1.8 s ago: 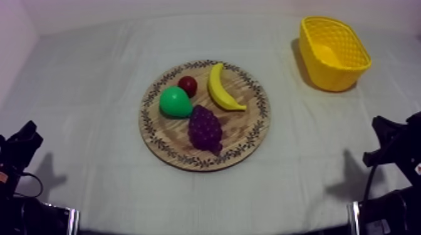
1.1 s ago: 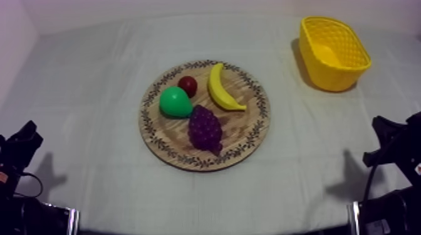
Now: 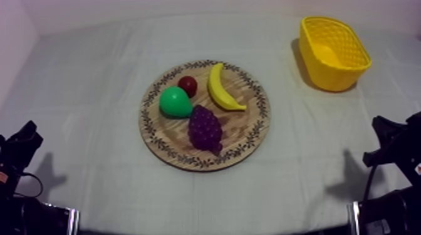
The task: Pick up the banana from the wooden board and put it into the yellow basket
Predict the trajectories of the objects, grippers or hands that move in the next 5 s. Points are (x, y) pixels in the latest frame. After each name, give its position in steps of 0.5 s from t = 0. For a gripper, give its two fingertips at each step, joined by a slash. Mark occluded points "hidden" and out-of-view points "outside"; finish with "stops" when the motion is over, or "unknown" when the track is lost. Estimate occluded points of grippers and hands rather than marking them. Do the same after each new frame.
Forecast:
robot's right gripper: (375, 120)/(376, 120) (375, 120)/(376, 120) (376, 120)/(376, 120) (377, 106)/(377, 106) (370, 57)/(370, 57) (318, 26)/(318, 26) (284, 11)/(284, 11) (251, 13)/(252, 13) (226, 32)/(257, 16) (218, 44)/(256, 24) (209, 67)/(242, 50)

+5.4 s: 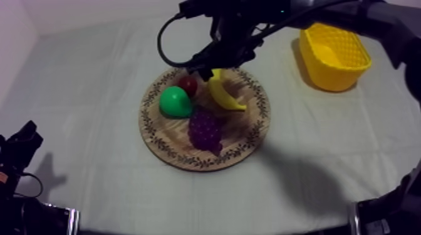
yellow banana: (222, 91) (222, 91) (243, 66) (264, 41) (300, 31) (346, 30) (328, 56) stops
robot's right gripper: (204, 79)/(233, 64) (205, 95)/(230, 81) (212, 86)/(224, 80) (237, 49)/(251, 45) (292, 9)/(306, 8) (333, 21)/(346, 22) (332, 29)/(357, 29) (358, 26)/(365, 28) (369, 80)/(374, 80) (372, 118)/(373, 118) (375, 121)/(376, 121)

